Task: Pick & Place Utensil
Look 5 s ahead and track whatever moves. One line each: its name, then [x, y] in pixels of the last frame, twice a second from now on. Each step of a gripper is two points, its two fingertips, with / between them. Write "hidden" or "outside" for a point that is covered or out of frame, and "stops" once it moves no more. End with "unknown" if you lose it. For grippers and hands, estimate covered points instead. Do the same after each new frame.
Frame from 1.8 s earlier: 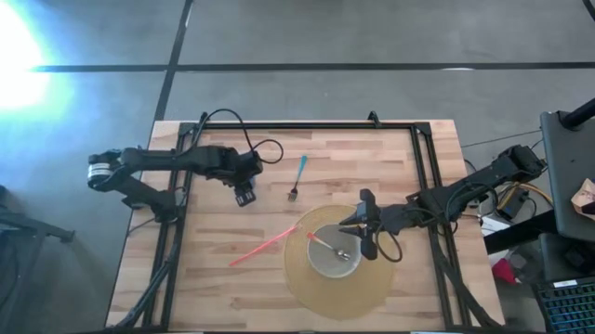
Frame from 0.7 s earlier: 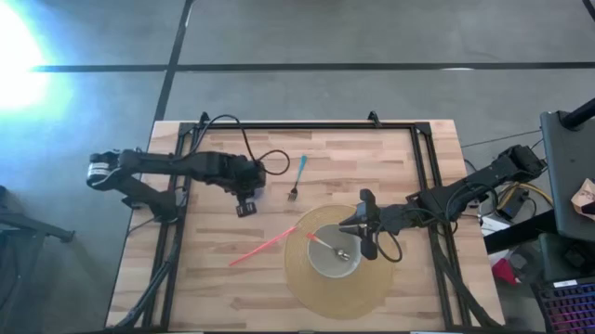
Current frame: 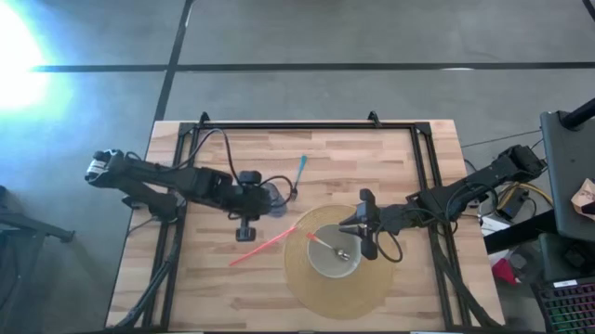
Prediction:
blue plastic cup: [272, 200] [287, 196] [293, 200] [291, 203] [290, 212] [289, 224] [287, 235] [286, 242] [286, 247] [286, 252] [294, 239]
robot's left gripper: [267, 212]/[267, 212] [281, 209]/[281, 209] [288, 216]/[288, 216] [286, 218]/[286, 218] [283, 226]/[283, 226] [280, 236]/[279, 237] [278, 243]/[277, 243] [274, 258]/[273, 259] [272, 267]/[272, 267] [273, 267]/[273, 267] [278, 254]/[277, 255]
robot's right gripper: [339, 230]/[340, 226] [339, 227]/[339, 222] [336, 222]/[336, 213] [334, 216]/[332, 204] [317, 230]/[312, 219] [304, 241]/[299, 230] [305, 246]/[298, 237] [306, 260]/[298, 251] [304, 268]/[295, 260] [308, 266]/[299, 258] [323, 243]/[316, 233]

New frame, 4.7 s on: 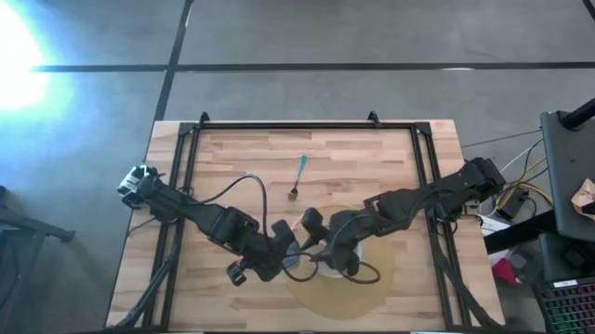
blue plastic cup: [286, 254] [300, 229] [320, 181] [327, 155] [324, 162] [317, 173] [312, 179] stops
robot's left gripper: [274, 263]/[273, 264] [285, 242]/[285, 242] [312, 193]/[312, 193] [321, 161]/[321, 161] [322, 173]/[322, 174] [314, 183]/[314, 183] [310, 186]/[310, 186] [310, 190]/[310, 190] [311, 190]/[310, 191] [312, 187]/[311, 192] [311, 182]/[310, 192]
robot's right gripper: [311, 260]/[303, 250] [330, 235]/[324, 224] [346, 205]/[343, 192] [356, 173]/[358, 160] [360, 161]/[364, 150] [361, 168]/[365, 157] stops

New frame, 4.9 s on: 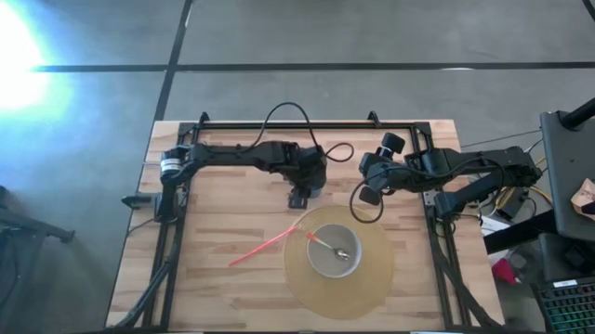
blue plastic cup: [312, 182] [312, 182] [312, 182] [312, 182] [312, 182] [312, 182] [312, 182] [312, 182] [313, 182] [316, 184] [329, 179]
robot's left gripper: [312, 183]/[310, 193] [309, 177]/[307, 188] [298, 175]/[296, 186] [281, 185]/[279, 197] [264, 193]/[264, 205] [262, 198]/[262, 209] stops
robot's right gripper: [360, 169]/[365, 158] [360, 169]/[365, 159] [360, 173]/[365, 162] [350, 165]/[356, 156] [342, 150]/[349, 143] [330, 161]/[336, 154] [322, 169]/[328, 162] [318, 174]/[324, 167] [319, 176]/[323, 171] [321, 174]/[321, 173] [332, 168]/[332, 168]

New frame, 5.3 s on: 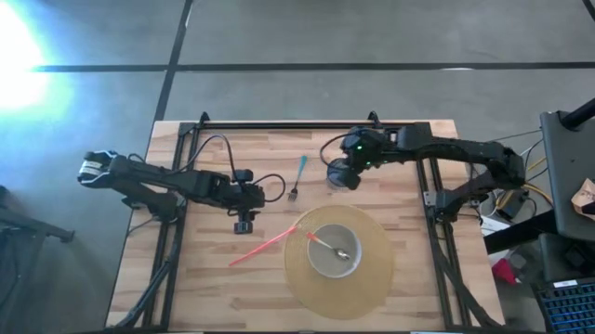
blue plastic cup: [339, 174] [363, 184] [376, 198] [382, 214] [382, 224] [379, 229] stops
robot's right gripper: [344, 163]/[344, 163] [372, 170]/[372, 170] [386, 183]/[386, 183] [388, 202]/[388, 202] [388, 214]/[388, 214] [382, 219]/[382, 219] [380, 220]/[381, 219] [381, 223]/[381, 222] [382, 222]/[382, 222] [380, 225]/[383, 220] [379, 227]/[383, 220]

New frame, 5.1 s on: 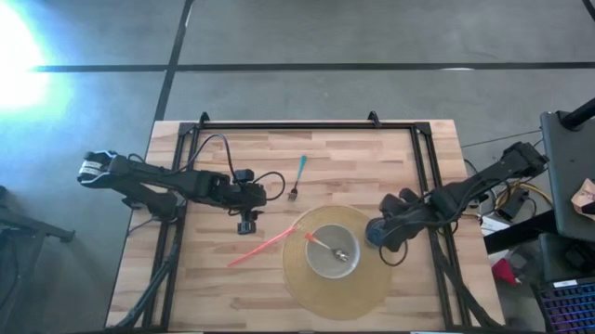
pink straw: [262, 246] [262, 246] [262, 246] [262, 246] [262, 246] [262, 246] [262, 246] [262, 245] [262, 243] [261, 239] [264, 218]
robot's left gripper: [263, 200]/[264, 211] [264, 202]/[264, 214] [264, 214]/[264, 226] [259, 224]/[262, 235] [258, 229]/[263, 239] [260, 236]/[265, 246] [262, 239]/[267, 248] [262, 239]/[266, 248] [263, 242]/[263, 243] [263, 241]/[263, 241] [266, 215]/[266, 215]
robot's right gripper: [380, 227]/[383, 219] [383, 222]/[386, 216] [384, 215]/[386, 210] [384, 213]/[385, 209] [383, 211]/[385, 207] [383, 211]/[385, 208] [383, 209]/[384, 206] [383, 209]/[384, 206] [383, 209]/[384, 206] [383, 210]/[384, 207] [377, 211]/[378, 208]

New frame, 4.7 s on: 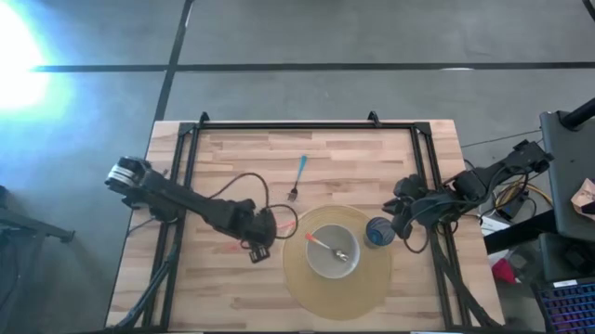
pink straw: [260, 237] [267, 206] [286, 212] [288, 218] [292, 223] [295, 222] [297, 219] [298, 216] [298, 214] [302, 214] [319, 208]
robot's left gripper: [264, 235]/[264, 235] [272, 205]/[272, 205] [293, 208]/[293, 208] [299, 217]/[299, 217] [306, 221]/[306, 221] [309, 221]/[309, 221] [309, 220]/[309, 220] [310, 213]/[310, 213] [310, 213]/[310, 213] [309, 212]/[309, 217] [306, 204]/[309, 216]
robot's right gripper: [383, 209]/[384, 206] [370, 214]/[370, 211] [350, 224]/[350, 220] [336, 230]/[335, 224] [325, 226]/[326, 212] [317, 225]/[319, 209] [316, 223]/[317, 209] [315, 213]/[315, 207] [315, 211]/[315, 211] [315, 212]/[315, 212] [327, 205]/[327, 205]

